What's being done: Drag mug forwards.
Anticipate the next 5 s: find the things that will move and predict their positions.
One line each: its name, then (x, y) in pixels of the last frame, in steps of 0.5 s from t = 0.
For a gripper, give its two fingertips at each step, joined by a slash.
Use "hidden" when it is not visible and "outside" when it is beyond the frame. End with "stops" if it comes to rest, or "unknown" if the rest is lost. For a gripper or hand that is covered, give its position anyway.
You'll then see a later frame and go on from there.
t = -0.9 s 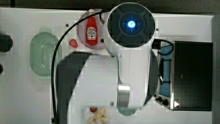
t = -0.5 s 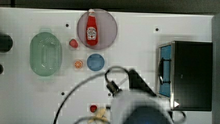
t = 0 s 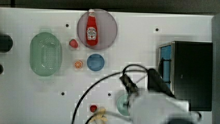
gripper: (141, 101)/(127, 81) (133, 94)/(126, 78) (135, 90)/(135, 75) (133, 91)/(133, 77) (127, 87)/(127, 80) (126, 81)/(126, 76) (130, 70)/(130, 65) (132, 55)/(132, 51) (131, 46)/(131, 41) (129, 38)/(128, 34) (129, 30)/(128, 25)

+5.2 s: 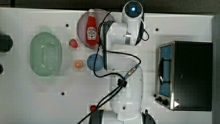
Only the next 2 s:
gripper: (129, 32)/(129, 24) (128, 33)/(127, 20) (136, 23)/(131, 4) (142, 40)/(136, 18) (137, 79)/(129, 59)

